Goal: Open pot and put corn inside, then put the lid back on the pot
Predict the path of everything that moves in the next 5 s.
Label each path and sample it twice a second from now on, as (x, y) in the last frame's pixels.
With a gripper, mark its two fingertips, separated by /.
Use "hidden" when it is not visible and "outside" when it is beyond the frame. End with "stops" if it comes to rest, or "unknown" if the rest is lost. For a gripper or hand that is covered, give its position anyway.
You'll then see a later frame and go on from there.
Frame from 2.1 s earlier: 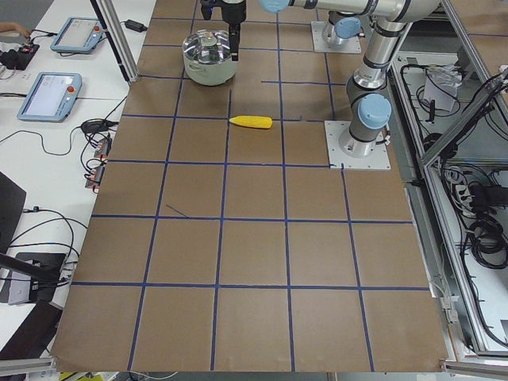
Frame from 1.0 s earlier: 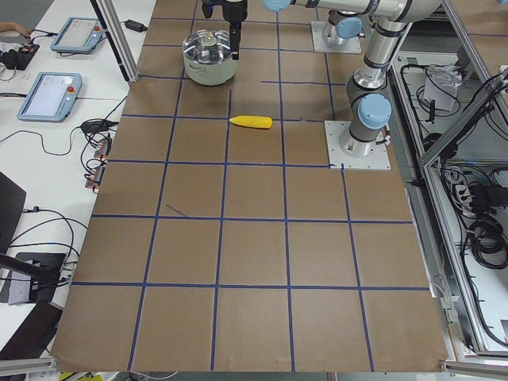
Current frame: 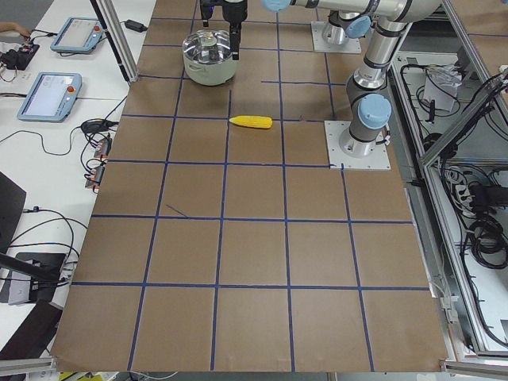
glass pot lid: (208, 45) (208, 45) (208, 45) (208, 44) (207, 41) (206, 26) (206, 6) hidden hidden hidden hidden
left gripper: (206, 27)/(206, 22) (206, 35)/(206, 30) (206, 43)/(206, 37) (206, 42)/(206, 37) (206, 38)/(206, 34) (205, 22)/(205, 19) (206, 3)/(206, 0) outside outside outside outside
right gripper: (236, 60)/(236, 55) (236, 60)/(236, 55) (236, 60)/(236, 55) (236, 60)/(236, 55) (236, 60)/(236, 55) (236, 60)/(236, 55) (236, 65)/(236, 59) (239, 84)/(239, 78) (242, 100)/(242, 94) (246, 111)/(246, 104) (251, 122)/(250, 115)

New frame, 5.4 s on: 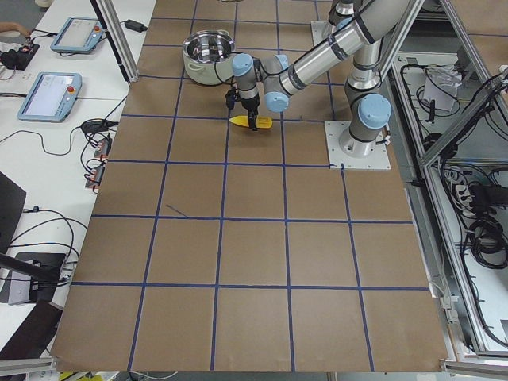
yellow corn cob: (252, 121) (250, 121) (237, 97) (223, 71) (212, 49) (206, 41) (206, 47) (207, 52) (210, 57) stops
right gripper: (254, 130)/(253, 122) (253, 127)/(252, 121) (240, 103)/(239, 97) (226, 76)/(226, 71) (215, 54)/(215, 49) (209, 46)/(209, 41) (209, 52)/(209, 47) (208, 54)/(208, 48) (205, 49)/(205, 43) (221, 56)/(221, 50) (236, 63)/(236, 56)

